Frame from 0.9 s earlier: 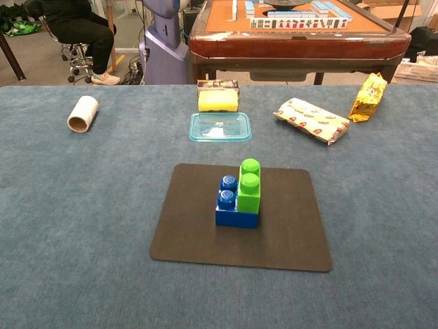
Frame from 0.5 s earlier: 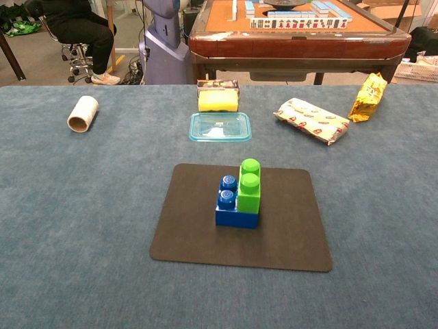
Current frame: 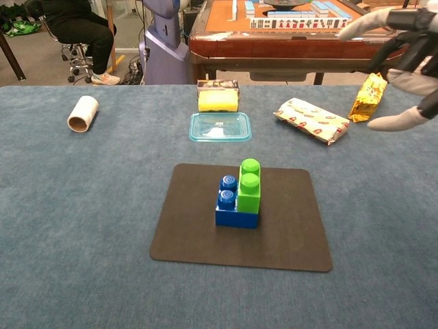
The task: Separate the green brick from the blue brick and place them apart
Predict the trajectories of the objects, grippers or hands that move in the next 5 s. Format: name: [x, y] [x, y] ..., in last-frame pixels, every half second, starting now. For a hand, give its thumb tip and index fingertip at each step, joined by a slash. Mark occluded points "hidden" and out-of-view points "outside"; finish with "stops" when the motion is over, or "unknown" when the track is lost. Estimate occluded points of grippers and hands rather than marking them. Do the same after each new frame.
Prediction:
green brick: [249, 187] [249, 187] [249, 187] [249, 187] [249, 187] [249, 187] [250, 188] [250, 186] [258, 161] [273, 91] [260, 13]
blue brick: [237, 204] [237, 204] [237, 204] [237, 204] [237, 204] [237, 204] [237, 205] [238, 203] [244, 179] [253, 111] [231, 35]
left robot hand: outside outside outside outside outside outside outside outside outside [10, 143]/[18, 107] [82, 100]/[104, 37]
right robot hand: [369, 125]/[340, 36] [311, 174]/[275, 89] [286, 191]/[255, 118] [281, 196]/[254, 129] [272, 200]/[249, 140] [261, 204]/[243, 157] [255, 207]/[242, 167] [252, 205]/[243, 166] [258, 180]/[251, 141] [273, 111]/[265, 73] [261, 23]/[252, 0]

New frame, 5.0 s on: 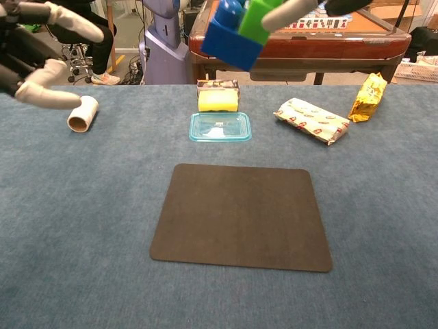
green brick: [262, 14] [223, 8] [213, 23] [202, 25] [197, 22] [198, 20] [224, 39] [265, 111] [265, 144] [245, 126] [236, 125]
blue brick: [234, 36] [194, 32] [181, 49] [173, 55] [174, 66] [177, 80] [174, 119] [185, 163] [174, 181] [128, 194] [100, 200]
left robot hand: [79, 102]/[101, 38] [125, 64]/[144, 21] [156, 57]/[164, 19] [166, 68]/[163, 28] [168, 81]/[162, 36] [172, 98]/[165, 48] [166, 140]/[172, 89] [179, 184]/[186, 135] [183, 193]/[189, 144] [180, 180]/[188, 125] outside
right robot hand: [264, 24]/[255, 0] [229, 14]/[222, 0] [214, 35]/[216, 0] [204, 36]/[206, 0] [201, 29]/[203, 0] [204, 22]/[205, 0] [232, 52]/[230, 7] [274, 130]/[258, 84] [277, 166]/[259, 114] [289, 148]/[273, 79] [371, 100]/[356, 61]

